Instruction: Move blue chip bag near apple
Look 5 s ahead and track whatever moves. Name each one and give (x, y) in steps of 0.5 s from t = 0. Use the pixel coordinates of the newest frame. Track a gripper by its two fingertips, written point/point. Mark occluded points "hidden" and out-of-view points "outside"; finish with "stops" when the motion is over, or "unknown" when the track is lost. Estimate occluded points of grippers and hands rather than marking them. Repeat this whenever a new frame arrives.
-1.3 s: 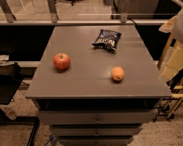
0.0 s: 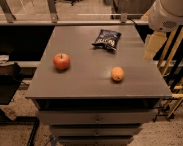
blue chip bag: (107, 40) (107, 40) (107, 40) (107, 40) (107, 40) (107, 40) (107, 40) (106, 39) (106, 39) (102, 38) (96, 40)
robot gripper: (146, 61)/(141, 19) (138, 57)/(132, 19) (125, 56)/(119, 23) (119, 56)/(115, 24) (115, 56)/(114, 26) (113, 56)/(113, 27) (111, 54)/(111, 31) (110, 47)/(109, 37) (109, 40)/(108, 37) (107, 36)/(106, 33) (102, 36)/(101, 33)

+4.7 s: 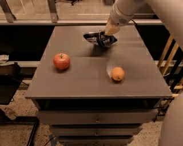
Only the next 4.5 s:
blue chip bag: (100, 38) (94, 41) (87, 43) (78, 46) (73, 48) (73, 48) (73, 49) (74, 51) stops
robot gripper: (106, 34)/(106, 32) (100, 37)/(99, 34) (93, 40)/(92, 37) (84, 44)/(83, 40) (79, 48)/(78, 44) (78, 48)/(78, 44) (79, 52)/(76, 43) (80, 57)/(75, 39) (84, 62)/(74, 31) (92, 61)/(82, 27)

